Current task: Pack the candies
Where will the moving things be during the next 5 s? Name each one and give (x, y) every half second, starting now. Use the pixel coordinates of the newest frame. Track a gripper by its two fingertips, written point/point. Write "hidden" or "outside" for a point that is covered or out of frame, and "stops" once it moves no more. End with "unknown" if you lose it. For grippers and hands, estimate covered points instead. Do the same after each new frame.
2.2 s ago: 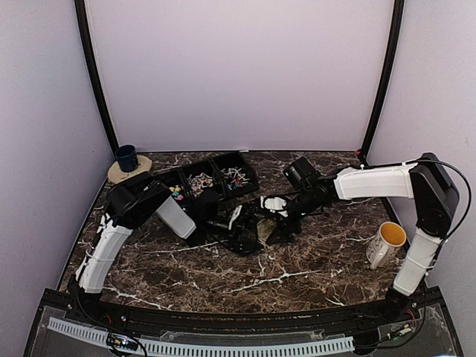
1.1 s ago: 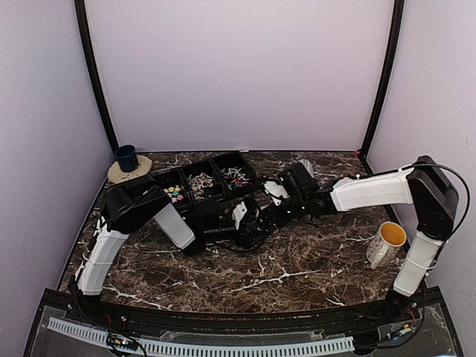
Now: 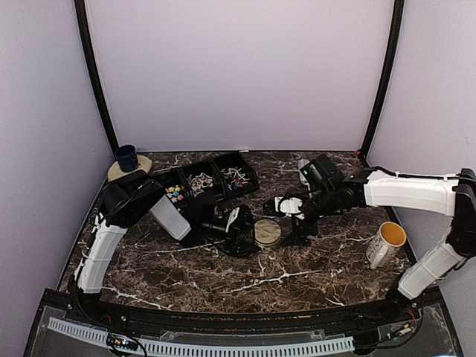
clear candy jar: (266, 239) (264, 246) (263, 248) (263, 248) (263, 248) (263, 246) (259, 234) (257, 221) (257, 219) (258, 225) (259, 239)
gold jar lid: (267, 231) (264, 239) (263, 241) (263, 241) (263, 241) (264, 239) (259, 226) (257, 213) (257, 210) (258, 217) (259, 232)
robot's left gripper: (262, 233)/(258, 251) (263, 241)/(254, 259) (263, 242)/(253, 260) (263, 242)/(253, 260) (263, 242)/(253, 260) (262, 239)/(256, 257) (254, 228)/(258, 246) (249, 218)/(261, 232) (248, 217)/(261, 230) (249, 217)/(261, 231) (252, 229)/(255, 247)
robot's right gripper: (281, 245)/(279, 215) (272, 248)/(259, 221) (272, 254)/(256, 228) (270, 255)/(254, 230) (269, 255)/(255, 233) (267, 253)/(258, 231) (257, 239)/(261, 218) (247, 220)/(263, 205) (247, 221)/(267, 204) (259, 231)/(277, 212) (277, 240)/(284, 213)

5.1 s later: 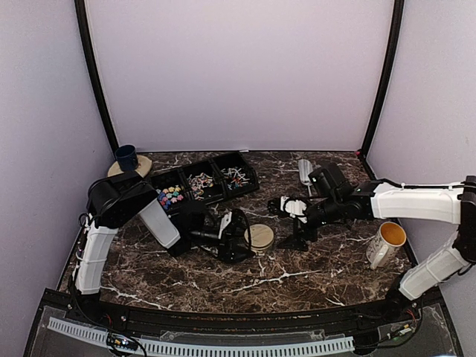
clear candy jar: (260, 242) (259, 252) (259, 261) (259, 262) (259, 263) (259, 262) (259, 256) (258, 249) (258, 240) (257, 226) (257, 224)
gold jar lid: (260, 236) (259, 244) (259, 253) (259, 254) (259, 255) (259, 255) (259, 249) (258, 243) (258, 232) (257, 218) (257, 215)
robot's left gripper: (254, 236)/(253, 255) (256, 251)/(247, 269) (257, 253)/(247, 271) (258, 253)/(247, 271) (258, 253)/(247, 271) (258, 253)/(248, 271) (258, 252)/(248, 271) (257, 246)/(252, 266) (254, 233)/(257, 252) (249, 220)/(261, 236) (249, 218)/(262, 234)
robot's right gripper: (278, 246)/(279, 217) (267, 254)/(252, 226) (266, 264)/(247, 239) (264, 267)/(245, 242) (265, 268)/(247, 244) (264, 267)/(247, 245) (263, 267)/(248, 246) (261, 263)/(252, 240) (255, 245)/(258, 222) (249, 226)/(263, 209) (248, 222)/(265, 206)

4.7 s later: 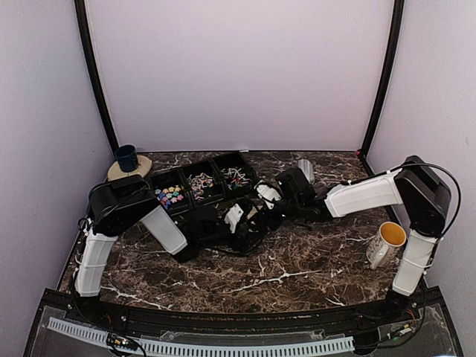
clear candy jar: (257, 222) (257, 224) (259, 224) (262, 246) (263, 261) (262, 266) (261, 270) (261, 272) (261, 272) (264, 268) (269, 255)
gold jar lid: (257, 214) (257, 216) (260, 216) (262, 239) (263, 255) (263, 259) (262, 264) (262, 266) (262, 266) (264, 261) (269, 249)
robot's left gripper: (249, 219)/(262, 234) (249, 219)/(262, 234) (249, 219)/(262, 233) (254, 229)/(260, 247) (260, 259)/(250, 279) (260, 263)/(248, 282) (260, 263)/(248, 283) (260, 263)/(248, 282) (259, 262)/(248, 282) (258, 259)/(250, 279) (258, 247)/(257, 267)
robot's right gripper: (248, 223)/(264, 207) (249, 223)/(266, 207) (257, 232)/(275, 215) (276, 235)/(287, 208) (275, 264)/(262, 233) (272, 279)/(253, 252) (269, 281)/(250, 254) (267, 278)/(250, 255) (265, 278)/(250, 256) (265, 276)/(253, 253) (260, 266)/(255, 240)

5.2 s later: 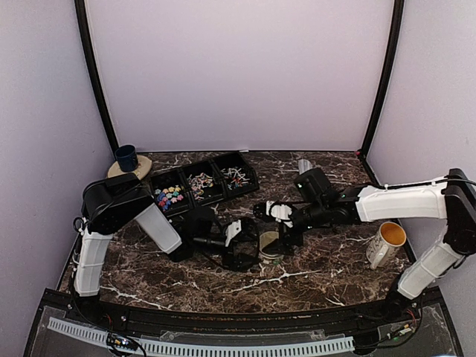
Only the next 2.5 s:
clear candy jar: (272, 249) (276, 244) (276, 243) (276, 243) (269, 238) (253, 223)
gold jar lid: (272, 242) (276, 237) (276, 237) (276, 237) (269, 231) (253, 217)
robot's left gripper: (256, 240)/(258, 260) (249, 227)/(259, 246) (224, 215)/(243, 232) (194, 187)/(221, 197) (169, 171)/(200, 177) (157, 176)/(188, 182)
robot's right gripper: (264, 251)/(265, 222) (287, 211)/(305, 188) (296, 228)/(318, 212) (293, 253)/(318, 241) (278, 247)/(303, 236) (272, 221)/(297, 210)

